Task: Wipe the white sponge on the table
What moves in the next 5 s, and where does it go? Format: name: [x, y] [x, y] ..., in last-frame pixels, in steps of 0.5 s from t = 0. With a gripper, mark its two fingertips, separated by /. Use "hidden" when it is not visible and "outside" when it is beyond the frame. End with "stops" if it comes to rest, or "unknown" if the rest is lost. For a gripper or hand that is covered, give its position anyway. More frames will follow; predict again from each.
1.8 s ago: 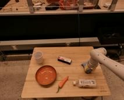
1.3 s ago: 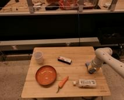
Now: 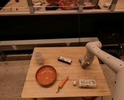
blue-grey sponge: [84, 63] [80, 67] [84, 71] [92, 71] [92, 65] [88, 62] [82, 63] [80, 64] [82, 67] [89, 72] [91, 68]
robot's right gripper: [87, 67]/[82, 67] [84, 71]/[79, 72] [89, 75]/[84, 76] [97, 75]/[92, 75] [96, 69]/[91, 69] [91, 66]/[86, 66] [84, 67]/[79, 67] [83, 68]/[78, 69] [86, 72]/[81, 73] [95, 77]/[90, 77] [101, 75]/[94, 74]

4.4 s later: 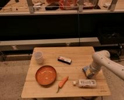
blue-grey sponge: [88, 72] [91, 69] [93, 66] [85, 64] [83, 67] [86, 70] [92, 70] [94, 67] [89, 67] [84, 66] [84, 67]
robot's right gripper: [93, 77]/[88, 77] [100, 76]/[95, 76] [97, 70]/[91, 69] [89, 68]/[83, 68] [87, 71]/[81, 71] [91, 74]/[85, 75] [98, 75]/[92, 75] [99, 71]/[93, 70] [92, 67]/[86, 66] [86, 68]/[81, 68] [87, 72]/[82, 73]

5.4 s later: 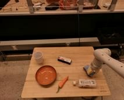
blue-grey sponge: [89, 71] [94, 68] [92, 64] [86, 63] [81, 65] [82, 68] [87, 70] [96, 69] [95, 65] [87, 65] [80, 68]
robot's right gripper: [95, 75]/[89, 76] [100, 73]/[93, 73] [96, 67]/[91, 67] [90, 67]/[84, 67] [85, 70]/[79, 71] [85, 71]/[80, 72] [93, 74]/[87, 75] [101, 75]/[95, 75] [99, 70]/[93, 69] [92, 69]/[86, 69] [85, 71]/[79, 73]

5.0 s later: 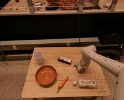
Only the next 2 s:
blue-grey sponge: [80, 68] [85, 71] [89, 71] [92, 66] [89, 64]
robot's right gripper: [85, 71]/[79, 73] [89, 75]/[84, 76] [97, 76]/[91, 77] [98, 72]/[93, 71] [93, 68]/[87, 67]

